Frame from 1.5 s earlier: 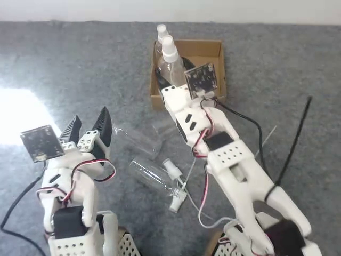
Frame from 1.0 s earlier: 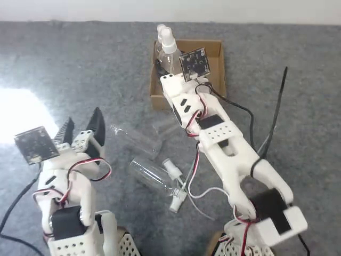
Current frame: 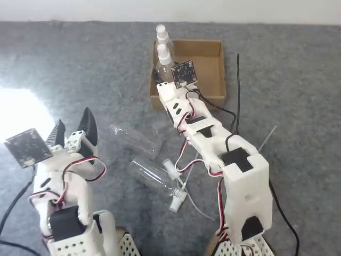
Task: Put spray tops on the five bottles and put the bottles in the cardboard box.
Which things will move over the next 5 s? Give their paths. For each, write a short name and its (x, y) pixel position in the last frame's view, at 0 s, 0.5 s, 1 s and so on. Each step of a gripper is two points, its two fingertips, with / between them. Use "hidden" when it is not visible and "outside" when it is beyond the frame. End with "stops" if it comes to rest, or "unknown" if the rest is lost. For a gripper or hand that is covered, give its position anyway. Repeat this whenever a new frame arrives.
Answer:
right gripper: (155, 70)/(176, 62) (153, 73)/(177, 64) (152, 76)/(178, 66) (150, 79)/(178, 68) (152, 84)/(180, 72) (151, 80)/(179, 69) (153, 82)/(181, 71) (154, 83)/(182, 72) (160, 88)/(188, 77) (168, 96)/(198, 84) (176, 108)/(206, 100)

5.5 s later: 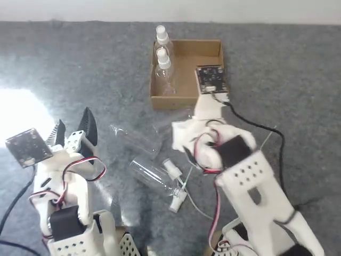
clear plastic bottle: (173, 124) hidden (173, 124) (173, 124) (173, 124) (173, 124) (173, 124) (175, 131) (181, 148) hidden hidden
white spray top with straight tube: (182, 191) (182, 191) (182, 191) (182, 191) (182, 191) (182, 191) (182, 191) (181, 193) (178, 197) stops
right gripper: (184, 124)/(215, 121) (163, 122)/(192, 125) (156, 123)/(183, 130) (164, 122)/(190, 130) (167, 129)/(193, 134) (162, 117)/(190, 123) (160, 119)/(187, 125) (163, 129)/(189, 132) (172, 146)/(195, 142) (181, 162)/(202, 156) (204, 169)/(227, 163)

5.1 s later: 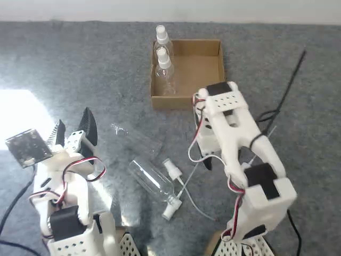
clear plastic bottle: hidden hidden hidden (226, 186) (225, 181) (224, 180) (223, 179) (215, 175) hidden hidden (194, 149)
right gripper: (210, 170)/(232, 164) (227, 191)/(250, 183) (223, 189)/(246, 182) (217, 179)/(240, 173) (213, 179)/(238, 172) (212, 176)/(236, 169) (212, 172)/(235, 166) (200, 162)/(225, 155) (192, 159)/(216, 147) (186, 158)/(210, 142) (180, 152)/(204, 134)

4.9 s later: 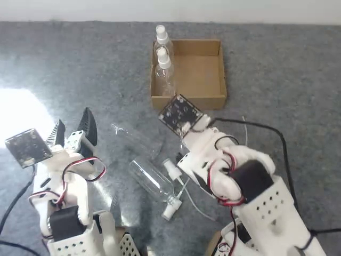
clear plastic bottle: (194, 149) hidden (254, 131) (260, 129) (262, 129) (262, 129) (262, 129) (262, 129) (259, 129) (248, 131) (233, 135)
clear plastic bottle: (152, 180) (152, 180) (152, 180) (152, 180) (152, 180) (152, 180) (148, 184) (135, 189) stops
white spray top with curved tube: (181, 181) (181, 181) (181, 181) (181, 181) (181, 181) (179, 181) (173, 180) (167, 168) (161, 155) (152, 144) (146, 136)
white spray top with straight tube: (178, 197) (178, 197) (178, 197) (178, 197) (178, 197) (177, 198) (168, 203) (154, 210) stops
left gripper: (60, 119)/(87, 107) (61, 119)/(88, 107) (110, 127)/(139, 129) (148, 147)/(175, 150) (158, 160)/(182, 164) (163, 165)/(180, 168) (167, 162)/(180, 165) (165, 150)/(178, 152) (156, 135)/(169, 137) (143, 123)/(156, 123) (136, 114)/(149, 112)
right gripper: (177, 154)/(201, 136) (191, 141)/(214, 125) (236, 121)/(265, 115) (245, 118)/(274, 116) (247, 117)/(275, 116) (247, 117)/(276, 116) (247, 117)/(276, 116) (247, 117)/(276, 116) (244, 118)/(273, 116) (233, 121)/(262, 116) (217, 128)/(244, 118)

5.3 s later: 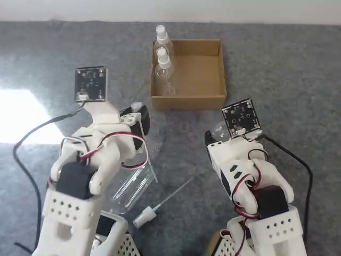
clear plastic bottle: (223, 137) (213, 146) (201, 155) (193, 159) (193, 160) (193, 160) (192, 160) (195, 156) (198, 154) (211, 147) (217, 129)
white spray top with curved tube: (143, 131) (129, 116) (123, 106) (146, 113) (165, 118) (178, 131) (187, 149) (194, 154) (196, 152) (208, 144) (214, 126)
left gripper: (131, 108)/(145, 106) (110, 97)/(126, 93) (100, 89)/(116, 86) (124, 95)/(142, 94) (147, 99)/(164, 102) (163, 109)/(185, 120) (175, 123)/(204, 145) (164, 119)/(198, 137) (111, 100)/(149, 102) (91, 114)/(122, 107) (88, 119)/(117, 111)
right gripper: (207, 131)/(233, 119) (196, 142)/(220, 127) (185, 154)/(205, 135) (178, 159)/(196, 140) (178, 160)/(195, 141) (178, 160)/(195, 140) (178, 160)/(195, 140) (179, 157)/(198, 137) (182, 153)/(201, 134) (195, 143)/(216, 127) (199, 124)/(224, 108)

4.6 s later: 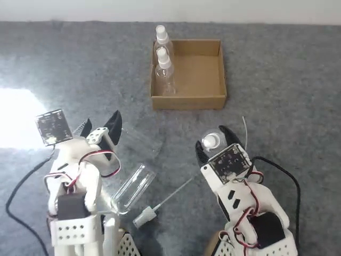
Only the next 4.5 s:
clear plastic bottle: (214, 145) (217, 125) (218, 97) hidden hidden (213, 52) (216, 52) (215, 56) (215, 57) (214, 60)
white spray top with curved tube: (212, 142) (215, 122) (216, 93) hidden hidden (213, 36) (216, 37) (216, 41) (216, 42) (215, 46)
right gripper: (198, 141)/(220, 126) (199, 120)/(225, 104) (201, 90)/(228, 77) (198, 65)/(224, 55) (198, 50)/(224, 43) (200, 44)/(225, 40) (203, 45)/(228, 41) (203, 51)/(228, 46) (203, 52)/(228, 47) (203, 56)/(227, 52)

